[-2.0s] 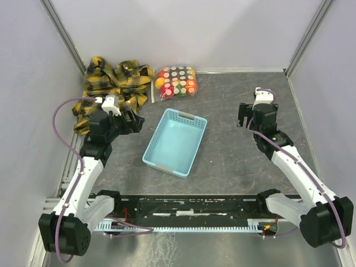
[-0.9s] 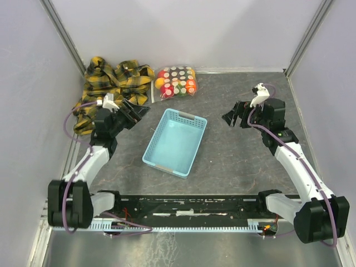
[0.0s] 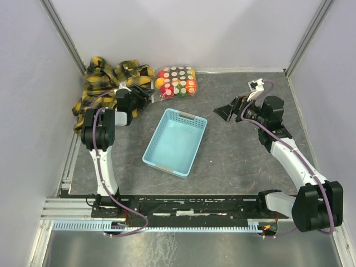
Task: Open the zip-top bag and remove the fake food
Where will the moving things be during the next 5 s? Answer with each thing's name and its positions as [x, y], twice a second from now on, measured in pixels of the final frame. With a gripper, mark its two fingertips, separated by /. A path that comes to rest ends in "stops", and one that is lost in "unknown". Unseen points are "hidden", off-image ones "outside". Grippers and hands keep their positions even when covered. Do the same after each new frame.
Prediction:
clear polka-dot zip bag of fake food: [175, 83] [175, 83] [181, 80] [191, 78] [207, 90] [215, 97] [214, 99] [214, 101] [216, 105] [223, 115] [225, 120]
robot's left gripper: [151, 100]/[155, 91] [156, 95]/[156, 95] [163, 85]/[163, 85] [191, 78]/[191, 78] [212, 89]/[212, 89] [215, 96]/[215, 96] [219, 104]/[219, 104] [222, 106]/[222, 105] [215, 106]/[221, 98] [181, 107]/[193, 111] [187, 100]/[194, 118]
robot's right gripper: [215, 110]/[226, 107] [214, 111]/[225, 109] [214, 111]/[224, 109] [215, 113]/[226, 111] [222, 117]/[236, 112] [215, 118]/[229, 109] [213, 114]/[223, 107] [219, 110]/[220, 109] [227, 110]/[227, 110] [234, 115]/[234, 115] [234, 121]/[234, 121]

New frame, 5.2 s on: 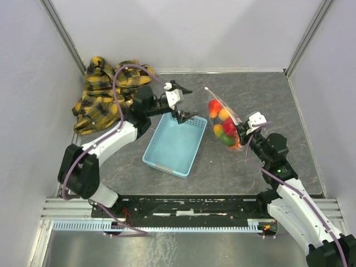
clear polka-dot zip bag of fake food: [224, 121] [225, 121] [226, 122] [226, 121] [224, 119] [230, 123] [234, 131] [233, 138] stops
robot's left gripper: [193, 93]/[198, 112] [212, 92]/[211, 107] [220, 92]/[219, 100] [220, 99]/[220, 99] [223, 99]/[223, 99] [229, 107]/[229, 107] [229, 113]/[229, 113] [226, 121]/[226, 121] [225, 121]/[225, 121] [219, 116]/[223, 122] [194, 119]/[199, 135]
robot's right gripper: [234, 122]/[234, 122] [235, 122]/[235, 122] [235, 122]/[235, 122] [238, 121]/[238, 121] [242, 112]/[255, 109] [236, 104]/[251, 96] [233, 120]/[245, 111] [233, 120]/[240, 115] [231, 122]/[234, 120] [231, 122]/[231, 122] [232, 124]/[232, 124]

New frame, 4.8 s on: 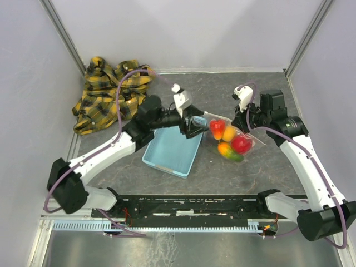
clear polka-dot zip bag of fake food: [231, 137] [231, 140] [230, 142] [229, 143] [230, 143] [229, 144] [230, 143] [227, 144] stops
robot's left gripper: [205, 114]/[210, 128] [193, 115]/[197, 130] [201, 121]/[203, 129] [206, 123]/[206, 127] [206, 125]/[206, 130] [205, 122]/[207, 129] [206, 126]/[206, 126] [206, 133]/[206, 133] [204, 136]/[204, 136] stops
robot's right gripper: [232, 122]/[232, 122] [232, 126]/[232, 126] [229, 126]/[229, 126] [229, 126]/[229, 126] [229, 126]/[229, 126] [228, 126]/[228, 126] [228, 126]/[228, 126] [225, 128]/[229, 123] [213, 136]/[215, 125] [207, 132]/[207, 120] [202, 132]/[200, 122]

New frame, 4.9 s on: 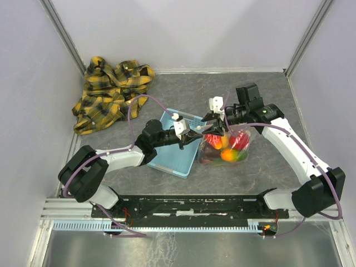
clear polka-dot zip bag of fake food: [225, 145] [226, 145] [226, 145] [226, 145] [225, 146] [223, 147] [221, 147] [220, 147] [218, 147] [215, 147] [211, 147]
light blue plastic basket: [175, 143] [175, 143] [175, 143] [175, 143] [175, 143] [175, 143] [175, 143] [175, 143] [173, 142] [171, 142] [166, 140]
robot's left gripper: [203, 136]/[203, 136] [203, 136]/[203, 136] [203, 136]/[203, 136] [203, 136]/[203, 136] [203, 136]/[203, 136] [201, 136]/[201, 136] [200, 136]/[200, 136] [199, 136]/[199, 136] [197, 136]/[197, 136] [193, 135]/[193, 135] [187, 132]/[187, 132]
robot's right gripper: [202, 132]/[201, 122] [200, 132]/[199, 123] [199, 132]/[198, 127] [199, 130]/[199, 130] [202, 130]/[202, 130] [205, 133]/[205, 132] [209, 132]/[209, 131] [213, 131]/[213, 130] [216, 131]/[216, 131] [218, 132]/[218, 132] [219, 131]/[219, 131]

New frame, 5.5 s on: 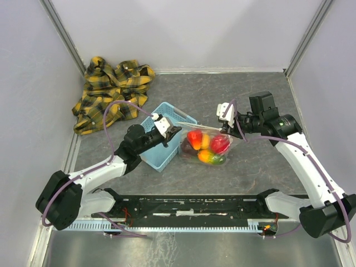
clear polka-dot zip bag of fake food: [206, 145] [203, 142] [200, 139] [199, 138] [199, 137] [196, 136] [195, 136] [195, 135] [197, 129] [200, 124] [204, 130]
light blue plastic basket: [160, 136] [157, 134] [154, 132] stops
robot's left gripper: [181, 127]/[181, 127] [177, 124]/[177, 124] [174, 123]/[174, 123] [172, 122]/[172, 122] [172, 123]/[172, 123] [163, 111]/[174, 124] [177, 101]/[187, 114] [187, 112]/[191, 119] [192, 114]/[192, 114] [199, 96]/[199, 96] [212, 126]/[212, 126]
robot's right gripper: [221, 130]/[221, 130] [222, 128]/[222, 128] [225, 127]/[225, 127] [229, 126]/[230, 126] [232, 126]/[232, 126] [227, 126]/[227, 125] [223, 125]/[223, 125] [223, 124]/[223, 124] [222, 122]/[223, 121] [217, 97]/[221, 93] [225, 120]/[236, 110]

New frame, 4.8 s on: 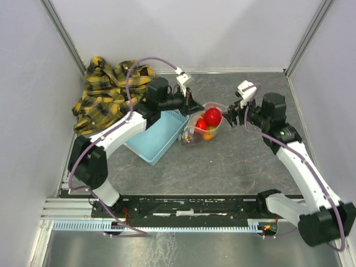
clear polka-dot zip bag of fake food: [202, 124] [206, 135] [206, 135] [206, 135] [202, 137] [200, 139] stops
robot's left gripper: [205, 109]/[205, 109] [214, 128]/[214, 128] [214, 130]/[214, 130] [213, 128]/[213, 128] [207, 130]/[207, 130] [204, 129]/[204, 129] [203, 128]/[203, 128] [202, 129]/[202, 129] [193, 121]/[198, 130] [168, 131]/[178, 135] [174, 153]/[184, 151]
robot's right gripper: [222, 113]/[233, 103] [223, 125]/[230, 119] [220, 140]/[225, 137] [223, 143]/[225, 142] [222, 144]/[225, 142] [212, 134]/[218, 127] [208, 134]/[214, 125] [205, 130]/[207, 127] [205, 129]/[205, 129] [203, 129]/[203, 129] [200, 127]/[200, 127]

